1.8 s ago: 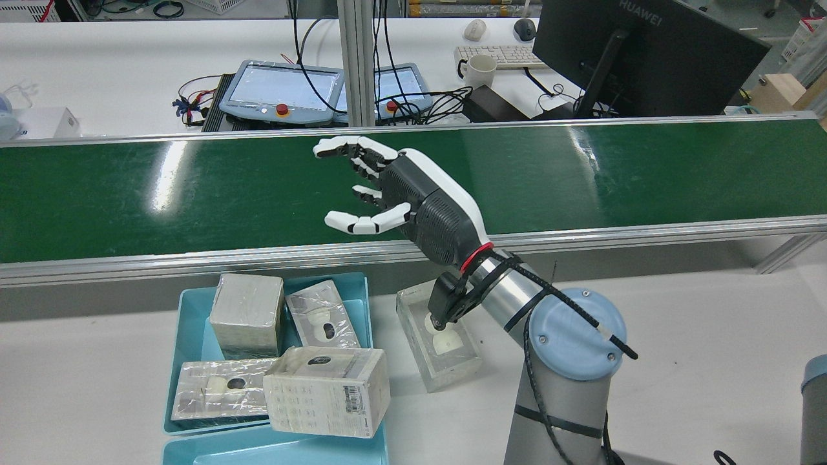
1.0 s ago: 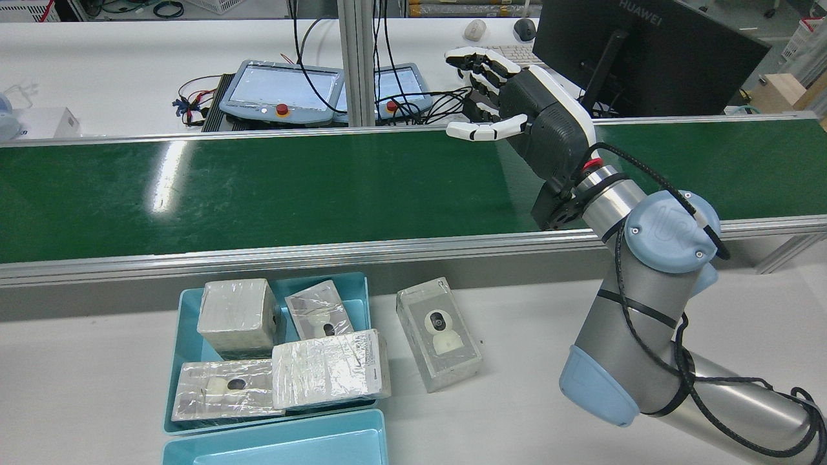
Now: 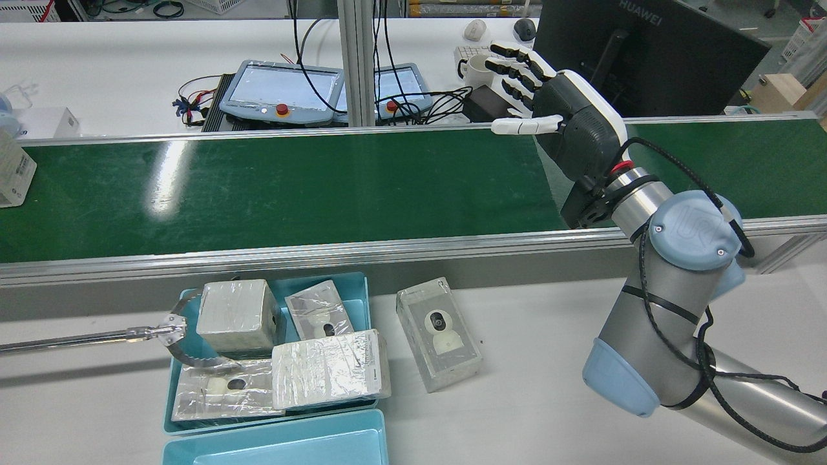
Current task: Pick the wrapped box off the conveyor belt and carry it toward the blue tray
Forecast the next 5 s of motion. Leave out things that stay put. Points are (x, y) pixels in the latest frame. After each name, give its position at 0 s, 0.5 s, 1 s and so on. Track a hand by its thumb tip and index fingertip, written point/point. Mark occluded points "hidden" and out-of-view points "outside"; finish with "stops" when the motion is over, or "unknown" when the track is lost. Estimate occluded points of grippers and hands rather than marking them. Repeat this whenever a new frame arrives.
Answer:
plastic-wrapped box: (4, 158) (15, 153) (25, 149) (46, 146) (64, 145) (87, 144) (112, 142) (136, 141) (163, 140) (188, 139) (213, 138)
long metal grabber tool: (129, 335) hidden hidden (88, 389) (151, 383) hidden hidden (123, 386) (130, 381) hidden hidden
black and white robot hand: (494, 127)/(491, 48) (496, 111)/(492, 43) (497, 96)/(494, 39) (479, 109)/(486, 40) (510, 111)/(520, 22) (560, 102)/(577, 10) (565, 108)/(582, 19) (545, 113)/(558, 24) (537, 113)/(547, 23) (531, 114)/(539, 27) (519, 117)/(526, 35)

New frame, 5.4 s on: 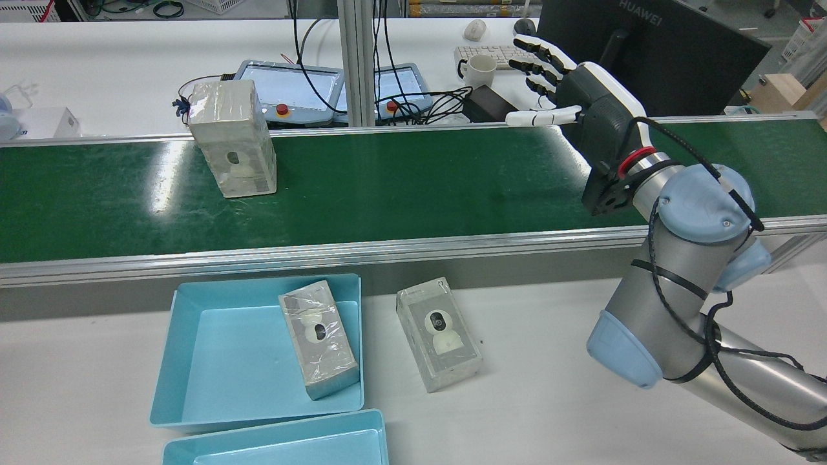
plastic-wrapped box: (233, 137) (258, 136) (282, 136) (305, 134) (331, 133) (354, 133) (377, 132) (401, 132) (424, 131) (445, 130) (453, 126)
black and white robot hand: (508, 119)/(514, 40) (489, 111)/(496, 36) (478, 111)/(486, 39) (473, 110)/(482, 40) (472, 110)/(481, 40) (465, 113)/(474, 44) (458, 116)/(466, 47) (452, 120)/(458, 51) (448, 126)/(454, 59) (447, 131)/(452, 68) (451, 118)/(456, 73)

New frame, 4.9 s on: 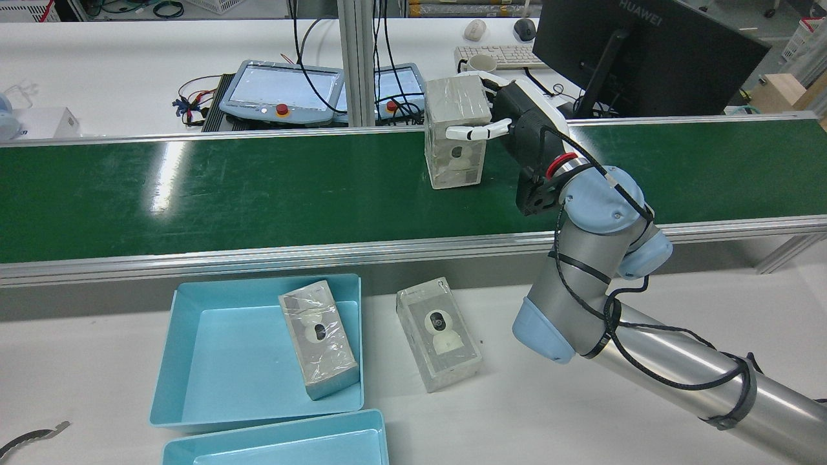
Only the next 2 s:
plastic-wrapped box: (457, 130) (441, 115) (390, 155) (339, 195) (295, 230)
black and white robot hand: (448, 133)/(455, 79) (460, 77)/(457, 56) (405, 121)/(401, 90) (350, 167)/(343, 126) (302, 207)/(293, 156)

